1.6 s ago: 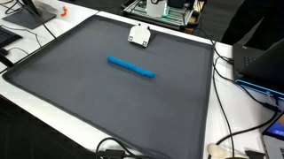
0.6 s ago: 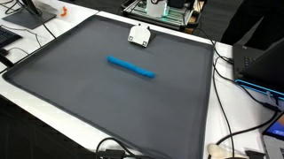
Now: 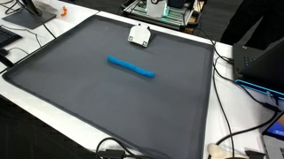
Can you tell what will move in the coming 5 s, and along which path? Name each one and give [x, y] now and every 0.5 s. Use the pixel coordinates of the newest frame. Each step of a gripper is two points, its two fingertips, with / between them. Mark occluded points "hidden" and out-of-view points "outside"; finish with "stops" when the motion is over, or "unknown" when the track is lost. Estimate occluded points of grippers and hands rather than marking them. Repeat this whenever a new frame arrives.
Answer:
white dough cutter: [139, 36] [139, 36] [139, 36] [139, 36] [139, 36] [139, 36] [139, 36] [139, 36] [138, 34] [140, 21] [148, 10]
gripper: outside outside [137, 0]/outside [142, 11]/[153, 5] [142, 24]/[151, 17] [140, 31]/[148, 23] [138, 35]/[145, 28] [140, 36]/[142, 32] [139, 34]/[140, 33] [139, 23]/[140, 22] [148, 6]/[149, 5]

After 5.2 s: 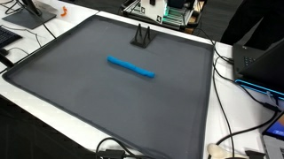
white dough cutter: [153, 8] [156, 15] [156, 19] [156, 26] [151, 41] [149, 56] [149, 63] [148, 67] [147, 69] [147, 71] [147, 72]
gripper: [152, 5]/[153, 4] [155, 13]/[158, 13] [155, 25]/[157, 25] [154, 26]/[157, 26] [151, 42]/[153, 43] [149, 55]/[151, 55] [149, 61]/[151, 62] [148, 66]/[150, 66] [148, 68]/[150, 68] [147, 70]/[149, 70] [148, 71]/[150, 71]

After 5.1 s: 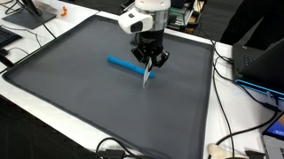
white dough cutter: [147, 72] [148, 72] [148, 72] [149, 69] [149, 65] [150, 59] [147, 51] [142, 48] [140, 50] [142, 54] [142, 59]
gripper: [148, 71]/[150, 71] [149, 71]/[151, 71] [149, 71]/[151, 71] [149, 68]/[151, 69] [150, 63]/[152, 64] [150, 57]/[152, 58] [147, 50]/[149, 50] [140, 46]/[142, 46] [139, 49]/[141, 49] [141, 54]/[143, 54] [142, 59]/[144, 59]

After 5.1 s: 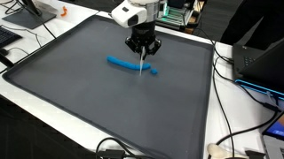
white dough cutter: [142, 61] [142, 62] [142, 63] [143, 64] [143, 61] [144, 58] [144, 54] [142, 48] [137, 44] [134, 47] [132, 54]
gripper: [142, 59]/[144, 59] [142, 60]/[143, 60] [142, 61]/[144, 61] [142, 62]/[144, 62] [142, 62]/[144, 62] [143, 57]/[145, 57] [144, 52]/[145, 52] [142, 45]/[144, 45] [136, 42]/[138, 42] [133, 46]/[135, 46] [132, 53]/[134, 53]

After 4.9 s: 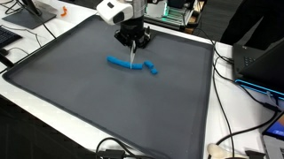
white dough cutter: [133, 54] [129, 58] [129, 59] [129, 60] [129, 61] [129, 61] [130, 58] [131, 54] [131, 49] [128, 42] [125, 43]
gripper: [132, 52]/[134, 52] [128, 56]/[130, 56] [128, 57]/[130, 57] [129, 58]/[130, 58] [129, 59]/[131, 59] [129, 59]/[131, 59] [131, 55]/[133, 55] [131, 51]/[133, 51] [131, 45]/[133, 45] [128, 39]/[130, 39] [124, 40]/[126, 40]

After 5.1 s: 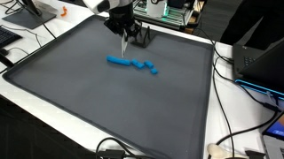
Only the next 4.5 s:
white dough cutter: [124, 43] [119, 50] [118, 54] [118, 57] [118, 58] [119, 59] [119, 60] [119, 60] [120, 59] [122, 55]
gripper: [124, 40]/[126, 40] [119, 47]/[121, 47] [118, 51]/[120, 51] [118, 53]/[120, 53] [118, 55]/[120, 55] [119, 56]/[121, 56] [120, 56]/[121, 56] [120, 56]/[122, 56] [121, 54]/[122, 55] [123, 51]/[124, 51]

